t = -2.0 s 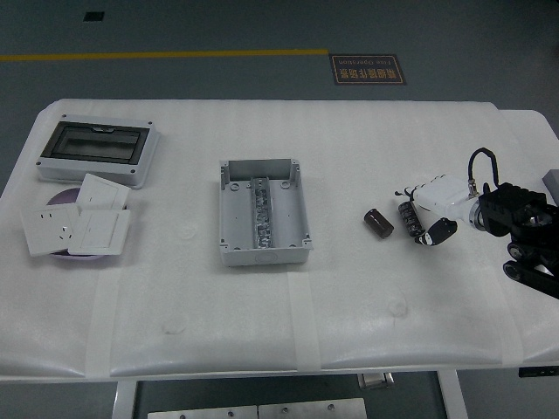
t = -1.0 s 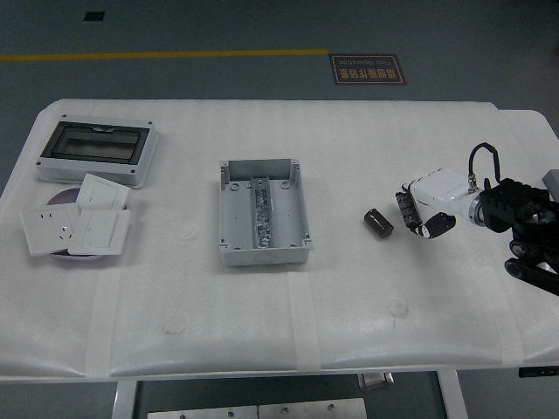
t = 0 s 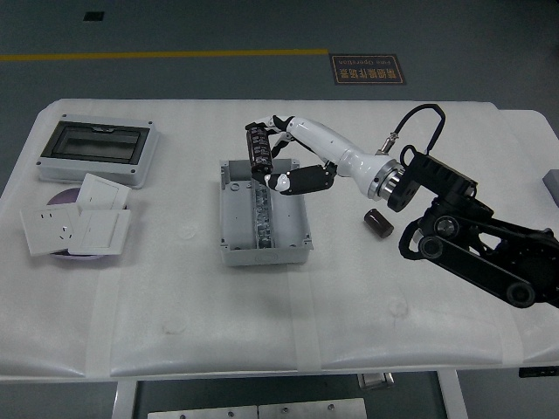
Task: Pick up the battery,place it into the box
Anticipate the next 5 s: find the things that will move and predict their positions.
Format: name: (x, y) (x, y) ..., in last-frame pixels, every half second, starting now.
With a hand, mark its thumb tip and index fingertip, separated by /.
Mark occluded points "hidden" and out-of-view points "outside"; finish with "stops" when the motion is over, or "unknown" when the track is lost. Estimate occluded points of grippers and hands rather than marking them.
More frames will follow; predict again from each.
long black cylindrical battery: (259, 150) (259, 180) (258, 230) (263, 231) stops
white and black robot hand: (254, 176)/(247, 127) (254, 203)/(245, 151) (267, 237)/(261, 169) (331, 217)/(320, 150) (380, 223)/(349, 173) (398, 230)/(369, 184) (390, 240)/(363, 199) (393, 242)/(369, 205) (385, 230)/(364, 201) (382, 232)/(364, 206) (380, 228)/(365, 200)

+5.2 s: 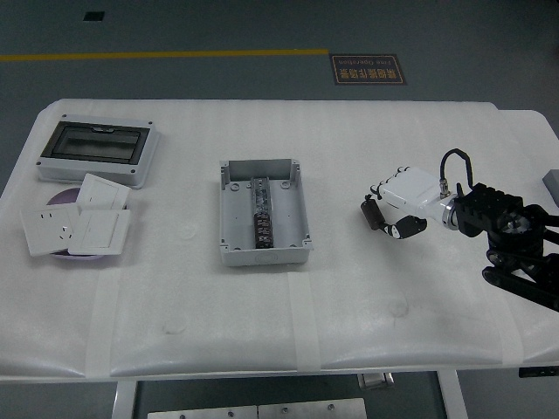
short dark brown cylindrical battery: (373, 214) (347, 157) (304, 124) (264, 144) (253, 169) (249, 186) (237, 210) (244, 230) stops
white and black robot hand: (380, 227)/(366, 198) (353, 173)/(344, 137) (309, 143)/(304, 103) (268, 162)/(264, 123) (257, 185)/(252, 150) (253, 202)/(248, 167) (247, 206)/(253, 151) (254, 202)/(263, 143) (324, 149)/(339, 80) (388, 130)/(417, 71) (419, 109)/(457, 61)

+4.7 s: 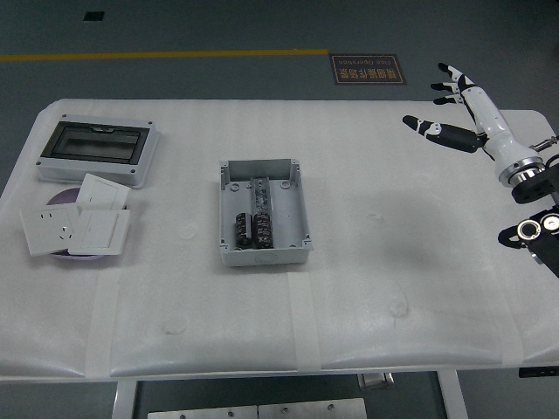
long black cylindrical battery: (263, 231) (263, 231) (263, 231) (263, 231) (263, 231) (263, 231) (263, 231) (263, 231) (263, 231) (380, 213) (379, 214)
short dark brown cylindrical battery: (244, 230) (244, 230) (244, 230) (244, 230) (244, 230) (244, 230) (244, 230) (244, 230) (244, 230) (277, 209) (339, 217)
white and black robot hand: (404, 120)/(439, 65) (429, 101)/(469, 58) (426, 112)/(463, 76) (419, 123)/(454, 89) (412, 119)/(438, 84) (425, 112)/(450, 79) (454, 95)/(483, 61) (465, 95)/(495, 63) (462, 91)/(493, 58) (467, 90)/(499, 58) (477, 92)/(508, 62)
human hand on the left: outside outside outside outside outside outside outside (58, 50)/(58, 61) (244, 214)/(248, 233) (276, 195)/(284, 209) (336, 203)/(343, 223)
human hand on the right: outside outside outside outside outside outside outside (130, 25)/(138, 32) (259, 216)/(254, 240) (376, 196)/(387, 223) (376, 194)/(397, 222)

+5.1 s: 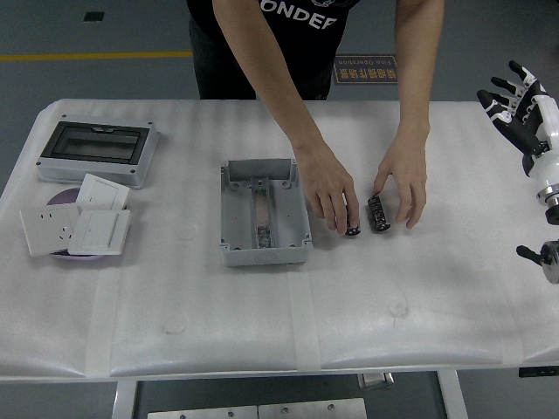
white and black robot hand: (479, 93)/(510, 63) (484, 93)/(517, 61) (443, 125)/(468, 79) (452, 126)/(478, 81) (418, 156)/(432, 106) (391, 209)/(387, 160) (391, 235)/(380, 189) (384, 237)/(372, 192) (384, 233)/(373, 190) (381, 237)/(370, 196) (378, 236)/(368, 195)
human hand on the left: (348, 204)/(355, 226) (174, 60)/(169, 68) outside outside outside outside outside outside outside outside outside
human hand on the right: (376, 194)/(399, 222) (326, 163)/(348, 175) (341, 203)/(348, 234) (281, 112)/(292, 118) outside outside outside outside outside outside outside

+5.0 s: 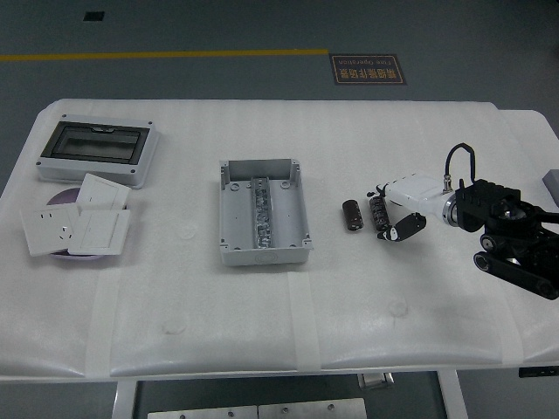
white and black robot hand: (378, 236)/(368, 195) (380, 233)/(370, 196) (381, 231)/(370, 195) (382, 228)/(370, 192) (382, 229)/(368, 190) (382, 232)/(367, 186) (384, 229)/(368, 179) (393, 227)/(374, 175) (398, 227)/(379, 176) (396, 221)/(376, 172) (392, 211)/(369, 165)

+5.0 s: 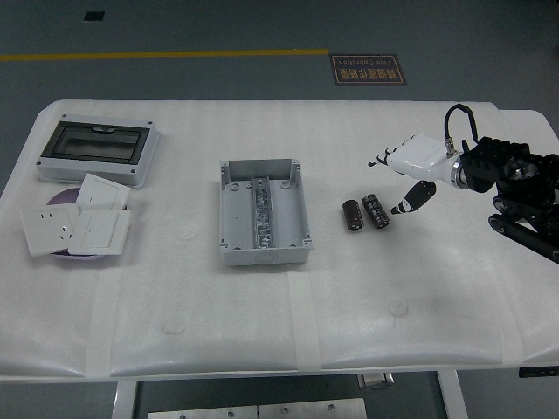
white and black robot hand: (392, 211)/(369, 165) (389, 221)/(363, 171) (384, 229)/(367, 178) (379, 236)/(362, 186) (378, 239)/(361, 188) (380, 240)/(363, 190) (383, 240)/(366, 190) (386, 234)/(367, 189) (383, 230)/(365, 189) (377, 233)/(359, 193) (380, 234)/(366, 198)

